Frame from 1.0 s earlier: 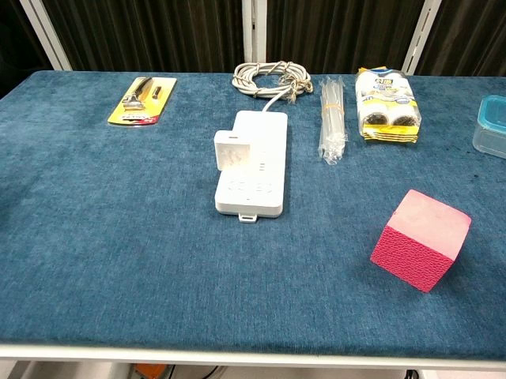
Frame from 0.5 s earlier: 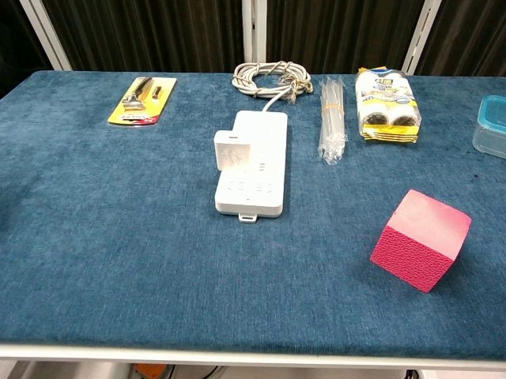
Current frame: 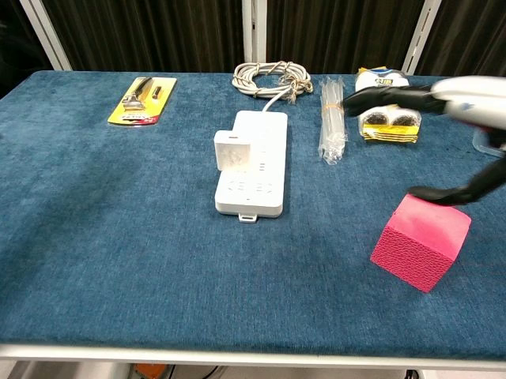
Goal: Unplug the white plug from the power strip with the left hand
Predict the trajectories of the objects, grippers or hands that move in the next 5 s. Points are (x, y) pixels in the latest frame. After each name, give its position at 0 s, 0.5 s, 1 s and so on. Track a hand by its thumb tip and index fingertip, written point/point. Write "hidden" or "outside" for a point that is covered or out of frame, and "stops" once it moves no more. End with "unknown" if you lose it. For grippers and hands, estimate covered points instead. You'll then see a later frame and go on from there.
white charger plug: (232, 151) (232, 151) (237, 151) (243, 151) (242, 150) (244, 148) (245, 146) (245, 143) (245, 141) (242, 133) (238, 114)
white power strip: (254, 163) (254, 163) (257, 163) (262, 163) (262, 162) (263, 160) (265, 158) stops
left robot hand: outside (174, 154)/(211, 118) (219, 170)/(249, 138) (235, 172)/(263, 147) (242, 166)/(264, 150) (248, 163)/(266, 150) (250, 159)/(267, 145) (250, 153)/(266, 139) (250, 148)/(265, 133) (246, 138)/(261, 121) (242, 118)/(257, 99)
right robot hand: (409, 190)/(346, 114) (311, 205)/(266, 172) (299, 219)/(258, 186) (295, 224)/(257, 192) (294, 222)/(257, 195) (292, 219)/(255, 195) (291, 218)/(253, 193) (292, 218)/(254, 191) (293, 218)/(255, 190) (295, 217)/(257, 190) (298, 216)/(260, 189)

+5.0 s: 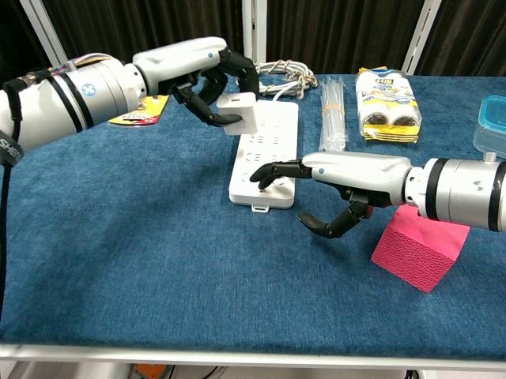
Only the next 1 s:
white charger plug: (238, 114) (170, 115) (153, 125)
left robot hand: (242, 118)/(257, 99) (175, 119)/(186, 103) (61, 96)/(79, 32)
right robot hand: (298, 216)/(260, 189) (308, 175)/(266, 147) (451, 126)/(414, 41)

